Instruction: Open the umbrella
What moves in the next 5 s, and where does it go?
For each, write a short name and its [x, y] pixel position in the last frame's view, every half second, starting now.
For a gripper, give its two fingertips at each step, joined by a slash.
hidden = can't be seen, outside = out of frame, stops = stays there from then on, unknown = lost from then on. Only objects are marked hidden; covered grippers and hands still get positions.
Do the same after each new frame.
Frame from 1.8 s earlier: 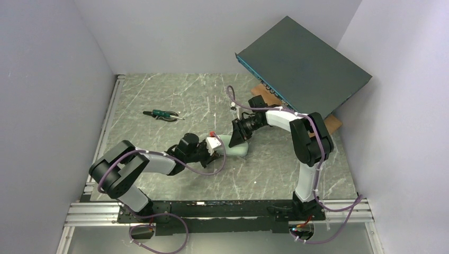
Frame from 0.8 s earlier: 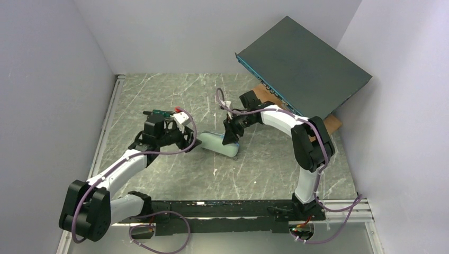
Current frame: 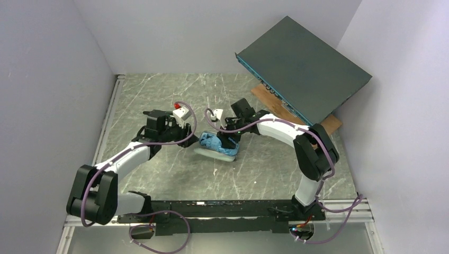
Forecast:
pale green clamshell case: [217, 148] [215, 152] [210, 127] [212, 113] [214, 109] [215, 109] [215, 109] [218, 108] [221, 105] stops
blue and black folding umbrella: [219, 143] [218, 145] [213, 120] [215, 109] [217, 105] [218, 105] [218, 105] [221, 102] [215, 92] [210, 128] [214, 135]
robot's left gripper: [193, 134]/[198, 139] [171, 128]/[178, 132] [163, 127]/[171, 130] [157, 122]/[166, 126] [157, 124]/[166, 127] [157, 124]/[166, 128] [158, 125]/[167, 128] [158, 125]/[167, 128] [158, 124]/[167, 128] stops
robot's right gripper: [222, 148]/[225, 137] [220, 149]/[223, 141] [214, 125]/[217, 117] [209, 107]/[209, 107] [212, 105]/[218, 96] [215, 109]/[222, 99] [218, 109]/[222, 101] [220, 107]/[224, 99] [218, 88]/[222, 82] [208, 130]/[210, 125] [215, 145]/[218, 129]

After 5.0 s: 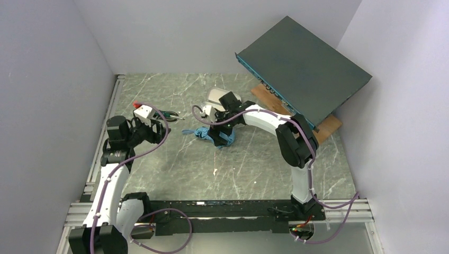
blue and black folding umbrella: [214, 135] [216, 132] [215, 134] [212, 140] [214, 143] [215, 146] [217, 152] [213, 141] [205, 121] [188, 100] [171, 105]
robot's left gripper: [157, 121]/[170, 129] [159, 123]/[171, 130] [162, 121]/[171, 140] [176, 143]/[176, 143] [142, 124]/[154, 137] [169, 129]/[172, 145] [141, 133]/[142, 139] [135, 119]/[142, 139] [116, 84]/[135, 94] [143, 103]/[153, 109] [157, 105]/[167, 112]
robot's right gripper: [215, 145]/[219, 130] [219, 139]/[220, 136] [217, 138]/[217, 134] [215, 148]/[215, 144] [232, 154]/[232, 150] [225, 154]/[225, 151] [235, 161]/[235, 158] [236, 156]/[236, 152] [225, 138]/[226, 135] [215, 122]/[215, 119] [203, 129]/[206, 123]

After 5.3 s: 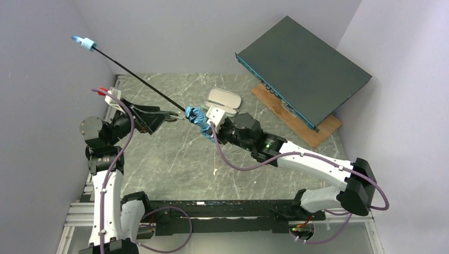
blue and black folding umbrella: [173, 103] [173, 102] [173, 97] [170, 92] [166, 90] [165, 91] [165, 94] [166, 95] [168, 94] [167, 87] [167, 86]
robot's left gripper: [159, 107]/[168, 113] [170, 108]/[178, 114] [179, 105]/[185, 114] [181, 101]/[187, 102] [182, 101]/[191, 97] [179, 102]/[180, 102] [183, 107]/[184, 108] [186, 109]/[186, 111] [186, 106]/[186, 108] [185, 95]/[186, 96] [185, 96]/[186, 98]
robot's right gripper: [206, 129]/[209, 123] [196, 131]/[197, 126] [194, 128]/[194, 124] [192, 118]/[196, 113] [193, 114]/[197, 109] [189, 132]/[198, 111] [195, 124]/[197, 114] [190, 127]/[191, 120] [188, 119]/[188, 118] [169, 141]/[169, 141] [195, 112]/[197, 105]

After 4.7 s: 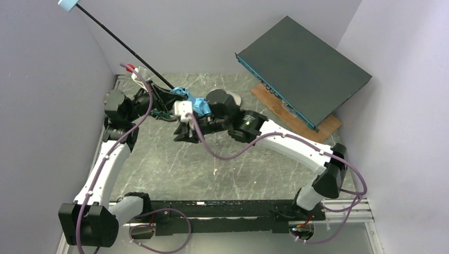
blue and black folding umbrella: [166, 84] [167, 87] [167, 88] [168, 87] [170, 87] [175, 99] [179, 109] [182, 113] [197, 117] [195, 122] [184, 127]
robot's left gripper: [185, 95]/[186, 96] [186, 98]/[187, 100] [186, 98]/[187, 100] [187, 97]/[188, 99] [186, 96]/[187, 97] [191, 113]/[192, 115] [196, 121]/[196, 124] [198, 123]/[198, 126] [182, 107]/[188, 123] [151, 94]/[166, 108] [170, 100]/[178, 114]
robot's right gripper: [174, 139]/[174, 134] [192, 111]/[195, 103] [187, 117]/[189, 108] [186, 113]/[186, 113] [177, 138]/[179, 125] [189, 99]/[197, 82] [181, 104]/[185, 92] [179, 110]/[179, 107] [185, 100]/[185, 99] [183, 96]/[183, 95] [182, 85]/[183, 84]

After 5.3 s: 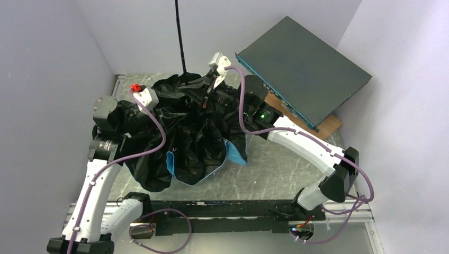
blue and black folding umbrella: [177, 130] [177, 131] [179, 127] [181, 122] [180, 122] [179, 125] [188, 126] [187, 128] [185, 128] [179, 123] [164, 107]
robot's left gripper: [180, 99]/[186, 113] [189, 93]/[191, 97] [190, 99]/[192, 102] [187, 95]/[192, 101] [186, 94]/[191, 100] [183, 100]/[185, 105] [187, 100]/[192, 109] [191, 101]/[195, 108] [193, 99]/[196, 106] [192, 101]/[194, 105] [178, 90]/[180, 94]
robot's right gripper: [180, 86]/[180, 85] [177, 88]/[178, 87] [179, 92]/[180, 91] [185, 91]/[185, 90] [184, 89]/[185, 89] [180, 94]/[180, 94] [181, 91]/[181, 90] [182, 94]/[182, 93] [182, 96]/[182, 95] [183, 103]/[186, 93] [213, 98]/[224, 82]

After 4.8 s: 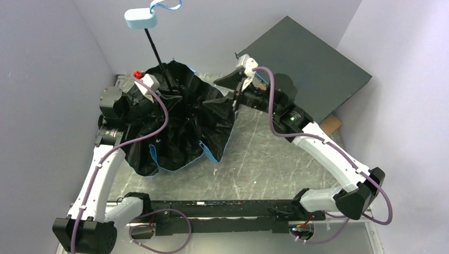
blue and black folding umbrella: [175, 116] [141, 89] [161, 112] [176, 125] [181, 130] [185, 137] [185, 135] [182, 128] [182, 125] [173, 124] [167, 118]
robot's left gripper: [179, 93]/[182, 96] [171, 86]/[173, 90] [180, 94]/[182, 98] [190, 104]/[191, 107] [196, 114]/[197, 117] [187, 103]/[193, 115] [195, 111]/[196, 114] [189, 106]/[192, 111] [185, 101]/[188, 107] [180, 105]/[182, 110] [176, 100]/[178, 105]
robot's right gripper: [204, 101]/[213, 82] [216, 103]/[226, 90] [208, 108]/[216, 82] [181, 86]/[187, 66] [178, 71]/[179, 70] [176, 76]/[177, 76] [174, 72]/[175, 71] [170, 66]/[171, 65] stops

